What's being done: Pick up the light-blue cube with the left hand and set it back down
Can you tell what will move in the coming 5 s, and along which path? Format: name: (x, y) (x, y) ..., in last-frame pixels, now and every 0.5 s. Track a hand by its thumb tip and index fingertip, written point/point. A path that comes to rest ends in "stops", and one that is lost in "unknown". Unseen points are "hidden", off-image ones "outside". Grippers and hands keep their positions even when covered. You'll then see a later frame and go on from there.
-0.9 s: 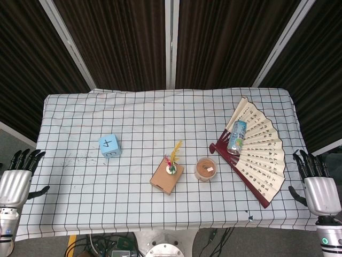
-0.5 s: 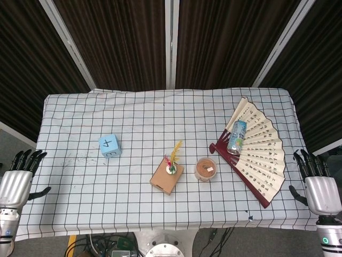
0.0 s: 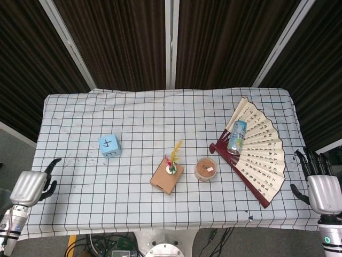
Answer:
light-blue cube: (110, 146) (110, 146) (110, 146) (110, 146) (110, 146) (110, 144) (111, 141) (111, 139) (108, 137) (105, 133) (100, 130)
left robot hand: (56, 182)/(61, 159) (88, 183)/(98, 169) (107, 171)/(118, 158) (114, 165)/(124, 153) (113, 161)/(122, 150) (111, 156)/(119, 145) (114, 152)/(122, 141) (115, 143)/(121, 132) (112, 138)/(119, 127) (107, 130)/(111, 119) (98, 125)/(101, 114)

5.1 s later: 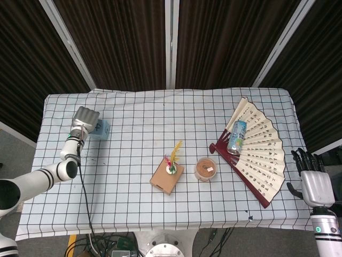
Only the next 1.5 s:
left robot hand: (96, 124)/(99, 113) (92, 124)/(95, 113) (82, 114)/(86, 96) (54, 160)/(48, 127)
right robot hand: (287, 183)/(292, 151) (289, 182)/(293, 150) (290, 180)/(296, 147) (294, 183)/(300, 148)

